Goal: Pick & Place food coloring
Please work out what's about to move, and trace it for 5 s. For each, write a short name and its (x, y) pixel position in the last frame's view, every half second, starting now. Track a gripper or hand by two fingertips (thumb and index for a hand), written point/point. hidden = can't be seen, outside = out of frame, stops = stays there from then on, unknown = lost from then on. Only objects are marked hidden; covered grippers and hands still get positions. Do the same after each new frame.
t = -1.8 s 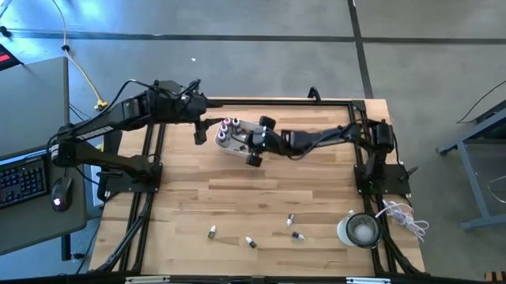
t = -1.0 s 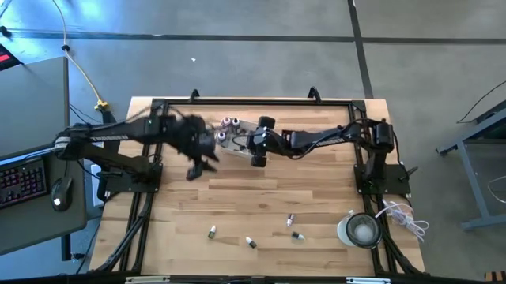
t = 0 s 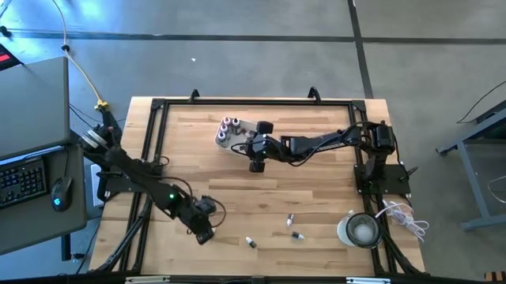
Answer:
robot's left gripper: (208, 223)/(212, 231) (211, 225)/(216, 232) (211, 227)/(215, 233) (213, 230)/(213, 230) (213, 227)/(214, 229) (202, 228)/(204, 235) (193, 230)/(195, 237) (196, 229)/(197, 231) (215, 183)/(217, 187) (250, 149)/(251, 152) (249, 136)/(250, 141)
robot's right gripper: (246, 148)/(248, 139) (245, 149)/(247, 141) (237, 131)/(239, 123) (242, 119)/(244, 111) (241, 119)/(243, 111) (241, 119)/(243, 111) (240, 122)/(242, 114) (247, 119)/(250, 111) (269, 134)/(272, 126) (304, 153)/(309, 146) (296, 162)/(301, 154)

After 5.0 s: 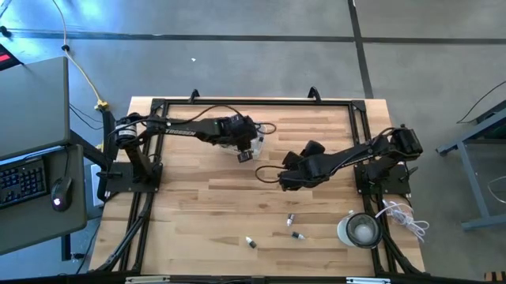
purple food coloring bottle: (290, 220) (290, 220) hidden hidden hidden hidden hidden hidden hidden (251, 137) (251, 137)
robot's left gripper: (249, 136)/(250, 141) (233, 138)/(235, 145) (220, 151)/(222, 159) (224, 160)/(225, 168) (224, 159)/(225, 168) (223, 145)/(225, 153) (217, 126)/(221, 134) (217, 127)/(220, 135) (218, 133)/(221, 141) (223, 137)/(226, 145) (226, 139)/(229, 147)
robot's right gripper: (296, 162)/(301, 154) (283, 189)/(286, 180) (291, 223)/(286, 215) (293, 220)/(287, 213) (291, 219)/(288, 214) (261, 197)/(260, 193) (246, 141)/(247, 137) (249, 137)/(251, 130) (266, 205)/(266, 197) (299, 230)/(301, 222) (297, 237)/(299, 229)

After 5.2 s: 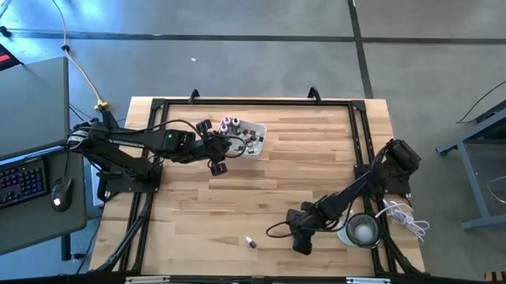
robot's left gripper: (226, 139)/(228, 147) (226, 139)/(228, 147) (227, 138)/(229, 146) (227, 137)/(230, 145) (228, 139)/(230, 147) (244, 186)/(242, 194) (249, 235)/(244, 241) (255, 240)/(251, 247) (257, 238)/(254, 246) (261, 239)/(260, 242) (266, 187)/(267, 192)
robot's right gripper: (296, 239)/(298, 231) (296, 237)/(295, 230) (274, 213)/(273, 209) (251, 138)/(252, 134) (253, 134)/(256, 127) (267, 165)/(268, 157) (281, 202)/(281, 194) (277, 203)/(278, 195) (278, 203)/(278, 195) (278, 203)/(278, 195) (297, 204)/(298, 196)

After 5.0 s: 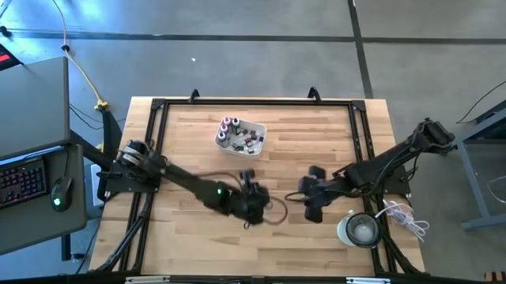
robot's left gripper: (266, 187)/(267, 192) (255, 133)/(258, 137) (251, 136)/(254, 140) (242, 135)/(244, 138) (241, 131)/(243, 135) (203, 142)/(205, 147) (208, 166)/(208, 171) (211, 161)/(211, 166) (214, 152)/(214, 157) (218, 154)/(218, 158) (217, 157)/(217, 161)
robot's right gripper: (297, 204)/(298, 196) (306, 186)/(308, 178) (307, 192)/(309, 184) (307, 193)/(309, 185) (307, 196)/(309, 188) (319, 195)/(321, 187) (327, 166)/(330, 158) (328, 168)/(329, 160) (325, 173)/(325, 165) (322, 169)/(323, 161) (322, 169)/(323, 161)

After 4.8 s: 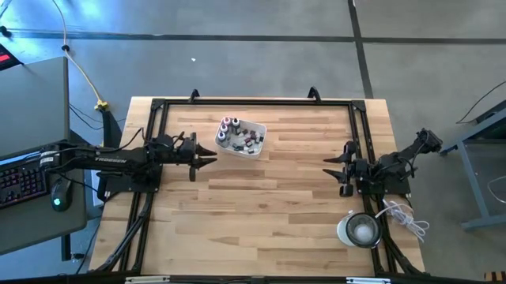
human hand: outside outside outside outside outside outside outside outside (21, 230)/(47, 217) (39, 209)/(53, 197) (49, 196)/(57, 185)
robot's left gripper: (217, 155)/(217, 159) (211, 158)/(212, 162) (202, 160)/(202, 164) (200, 156)/(200, 161) (200, 157)/(200, 161) (201, 153)/(201, 158) stops

